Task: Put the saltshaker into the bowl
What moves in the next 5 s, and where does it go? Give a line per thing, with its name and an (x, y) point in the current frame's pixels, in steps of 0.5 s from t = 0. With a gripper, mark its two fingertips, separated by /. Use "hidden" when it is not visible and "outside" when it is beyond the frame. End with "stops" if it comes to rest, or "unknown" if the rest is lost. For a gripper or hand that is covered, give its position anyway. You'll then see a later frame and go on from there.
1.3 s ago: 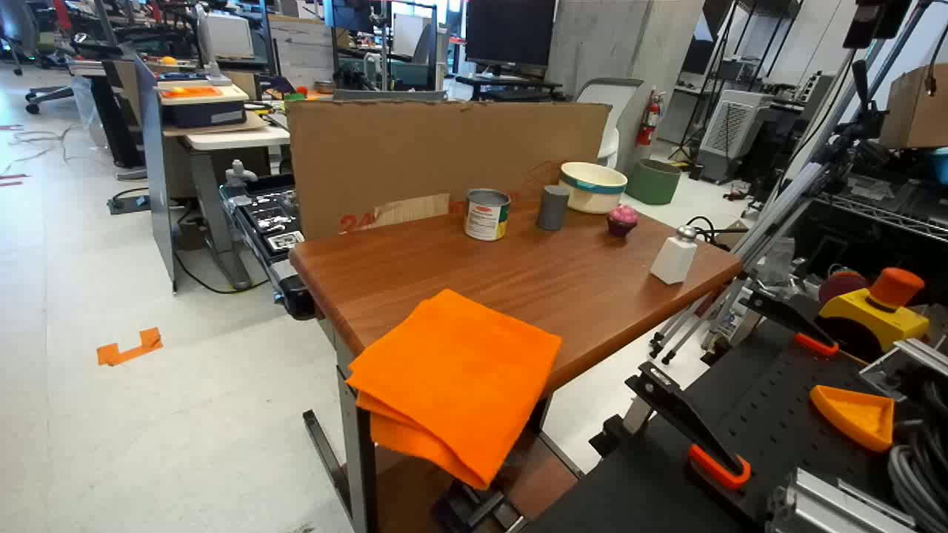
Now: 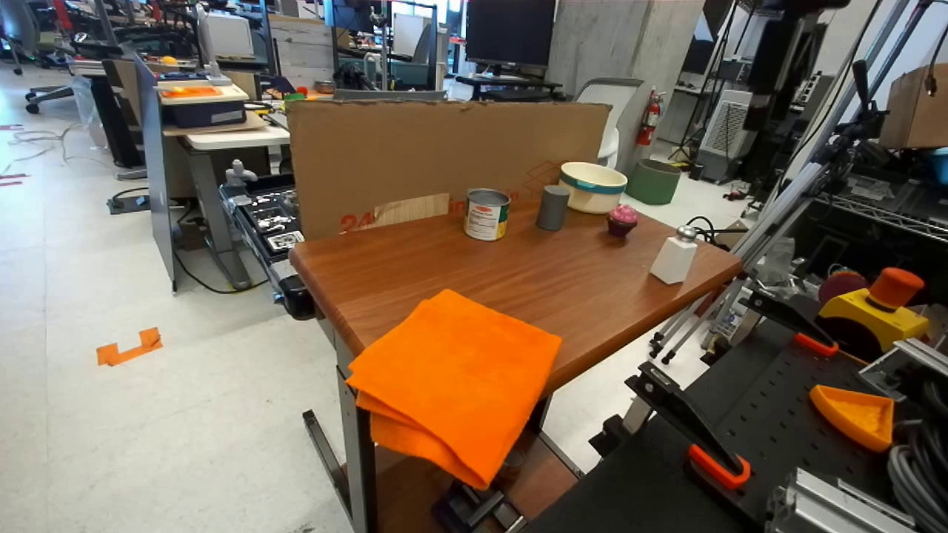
white saltshaker with silver cap: (674, 258) (674, 258) (674, 258) (670, 258) (658, 250) (645, 213) (631, 154) (617, 94) (600, 103) (591, 145) (588, 173)
gripper: (776, 119)/(756, 131) (703, 200)/(676, 201) (697, 246)/(669, 250) (678, 251)/(655, 254) (667, 252)/(654, 253) (641, 178)/(626, 176) (647, 61)/(631, 54) (628, 62)/(611, 55) (608, 104)/(591, 100) (596, 144)/(580, 140) (595, 172)/(580, 168)

